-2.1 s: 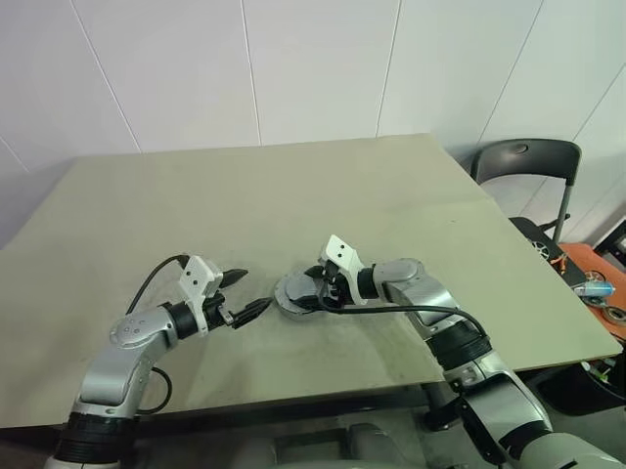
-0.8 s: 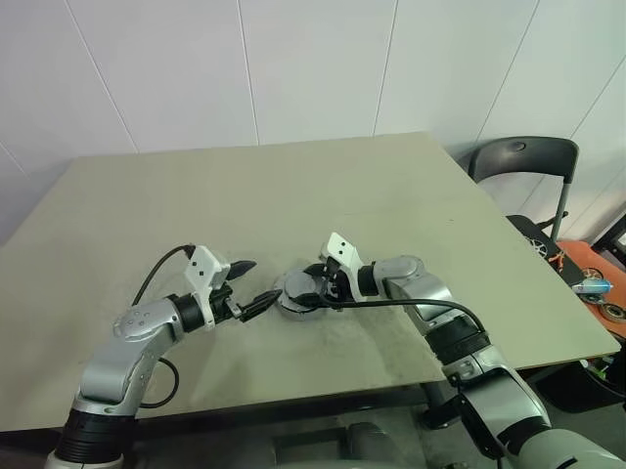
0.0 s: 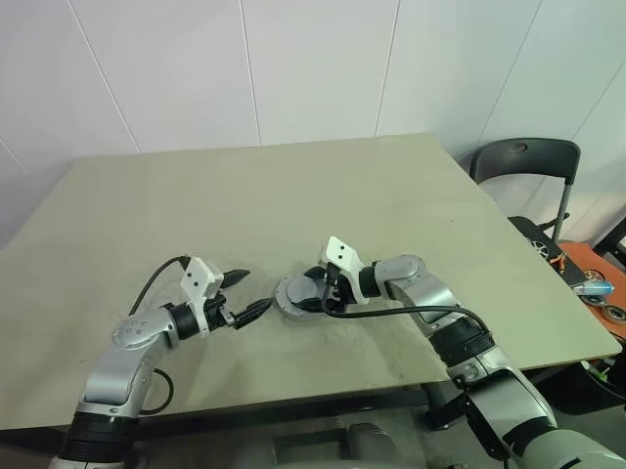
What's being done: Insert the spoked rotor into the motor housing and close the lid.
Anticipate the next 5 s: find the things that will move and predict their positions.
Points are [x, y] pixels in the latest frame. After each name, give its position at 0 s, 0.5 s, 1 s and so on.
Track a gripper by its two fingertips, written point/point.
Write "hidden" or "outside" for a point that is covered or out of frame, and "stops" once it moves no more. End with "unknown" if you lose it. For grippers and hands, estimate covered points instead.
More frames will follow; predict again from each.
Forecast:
left gripper: [250, 272]/[274, 299] [250, 273]/[274, 300] [252, 274]/[276, 301] [256, 271]/[280, 298] [260, 268]/[285, 295] [260, 267]/[284, 294] [260, 266]/[285, 292] [261, 266]/[287, 293] [261, 267]/[287, 294] [259, 270]/[284, 297] [257, 275]/[281, 303]

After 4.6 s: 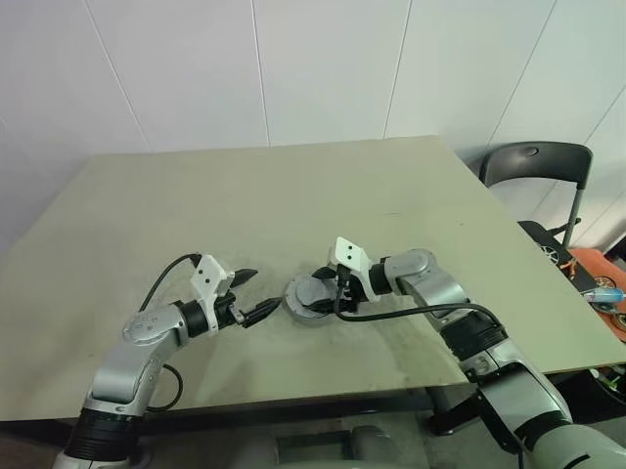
gray round lid: [311, 296] [310, 297] [308, 296] [304, 281] [311, 290] stops
left gripper: [258, 271]/[283, 298] [257, 276]/[280, 304] [248, 274]/[272, 301] [237, 269]/[261, 294] [239, 265]/[265, 290] [240, 265]/[266, 290] [240, 265]/[266, 290] [247, 267]/[271, 289] [281, 272]/[294, 284] [313, 278]/[316, 281] [312, 281]/[314, 284]
right gripper: [312, 276]/[304, 307] [311, 279]/[302, 310] [310, 279]/[300, 309] [307, 263]/[296, 293] [313, 270]/[303, 300] stops

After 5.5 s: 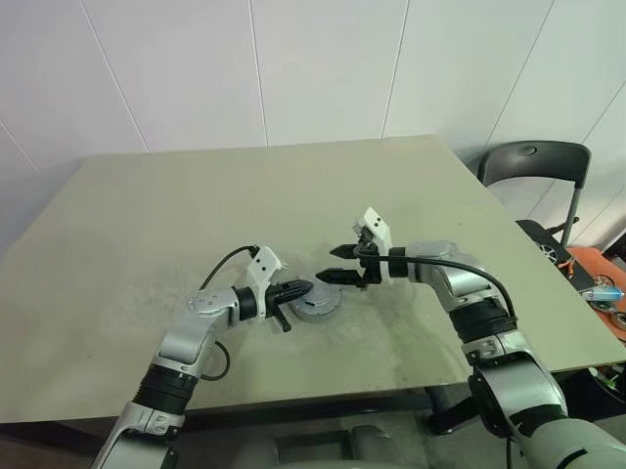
gray round lid: [315, 293] [314, 293] [301, 300] [293, 304] [291, 306] [288, 309] [285, 310] [281, 309] [277, 306] stops
gray motor housing: [315, 299] [314, 299] [302, 305] [294, 308] [292, 309] [290, 310] [287, 311] [283, 310] [279, 307] stops
left gripper: [311, 282]/[314, 285] [311, 282]/[313, 285] [307, 279]/[309, 282] [305, 276]/[307, 279] [303, 273]/[306, 276] [302, 270]/[304, 273] [286, 262]/[288, 265] [276, 255]/[277, 258] stops
right gripper: [330, 252]/[315, 276] [322, 281]/[310, 295] [311, 296]/[303, 303] [302, 303]/[298, 306] [299, 299]/[299, 303] [297, 296]/[300, 300] [291, 293]/[297, 297] [286, 289]/[293, 294] [281, 285]/[288, 290] [277, 280]/[286, 286] [277, 280]/[286, 286]

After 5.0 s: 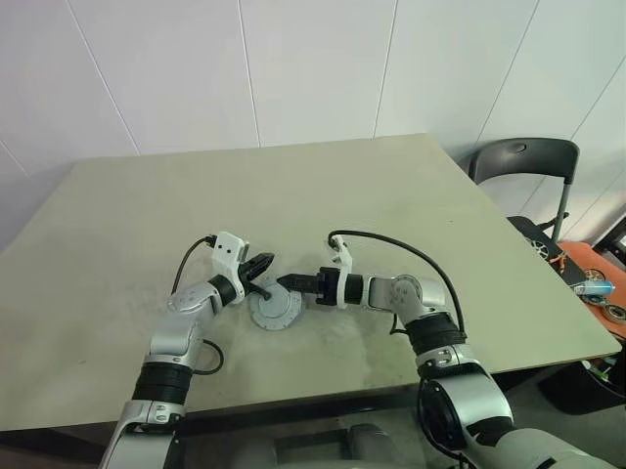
gray round lid: [276, 303] [275, 300] [277, 297] [280, 295] [278, 295] [280, 295] [279, 295] [276, 295] [267, 296] [258, 296] [254, 295]
gray motor housing: [278, 305] [277, 303] [279, 302] [281, 301] [279, 301] [281, 301] [280, 301] [277, 301] [269, 302] [260, 301] [257, 299]
left gripper: [273, 254]/[275, 257] [272, 253]/[274, 256] [246, 233]/[248, 236] [252, 234]/[254, 237] [279, 244]/[281, 247] [278, 276]/[280, 279] [275, 279]/[277, 282] [274, 282]/[276, 285] [273, 278]/[275, 281] [273, 274]/[275, 277] [273, 271]/[275, 275]
right gripper: [277, 280]/[286, 286] [279, 276]/[287, 283] [289, 262]/[296, 269] [304, 248]/[308, 252] [299, 265]/[302, 268] [309, 289]/[311, 291] [305, 298]/[307, 300] [294, 297]/[298, 299] [275, 298]/[281, 301] [264, 298]/[271, 301] [267, 295]/[273, 298]

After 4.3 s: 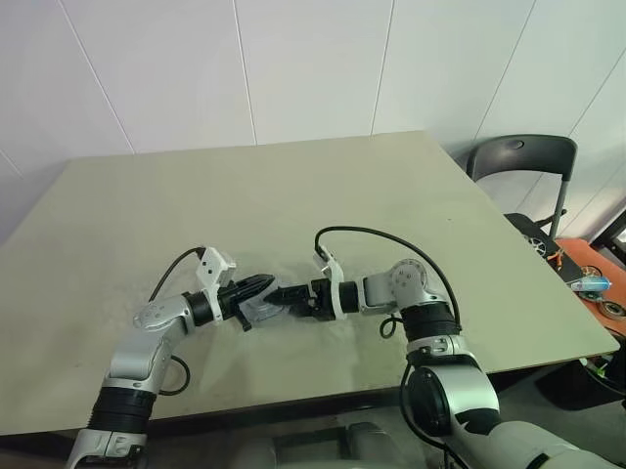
gray round lid: [259, 296] [256, 295] [252, 295] [251, 293] [255, 284] [265, 251] [272, 208] [267, 208] [261, 207] [261, 206] [265, 213]
gray motor housing: [261, 301] [258, 300] [255, 299] [254, 298] [257, 290] [267, 258] [272, 218] [267, 217] [262, 216] [262, 215] [266, 221]
left gripper: [273, 276]/[275, 278] [273, 273]/[275, 276] [273, 270]/[275, 273] [254, 246]/[256, 250] [224, 215]/[226, 218] [223, 218]/[225, 221] [240, 222]/[240, 228] [245, 215]/[244, 225] [249, 208]/[247, 222] stops
right gripper: [263, 299]/[270, 302] [266, 296]/[272, 299] [269, 293]/[274, 296] [271, 291]/[276, 294] [273, 282]/[279, 288] [284, 252]/[288, 262] [292, 216]/[294, 231] [287, 216]/[289, 231] [282, 217]/[284, 231] [280, 218]/[282, 230] [280, 227]/[282, 238]

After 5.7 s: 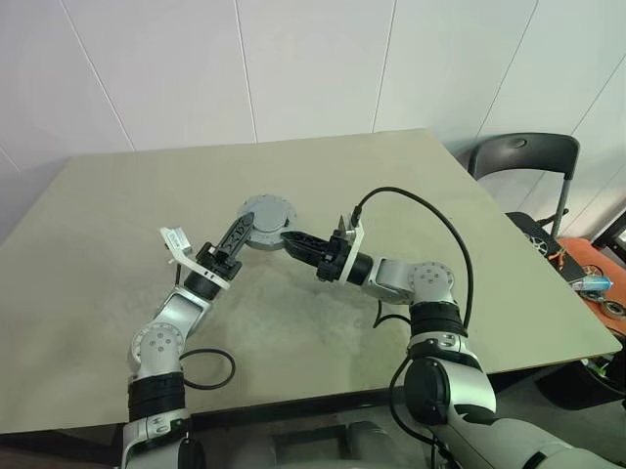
left gripper: [252, 212]/[250, 227] [251, 210]/[251, 222] [254, 214]/[254, 225] [254, 212]/[254, 224] [254, 208]/[254, 219] [253, 203]/[254, 214] [258, 205]/[257, 218] [264, 208]/[261, 224] [270, 215]/[265, 231] [269, 217]/[265, 232] [256, 211]/[254, 225]
right gripper: [281, 234]/[284, 244] [282, 233]/[284, 243] [275, 229]/[282, 255] [274, 229]/[280, 254] [274, 232]/[279, 251] [275, 235]/[278, 247] [274, 237]/[277, 249] [272, 238]/[276, 251] [271, 243]/[275, 255] [270, 244]/[275, 257] [269, 234]/[272, 256]

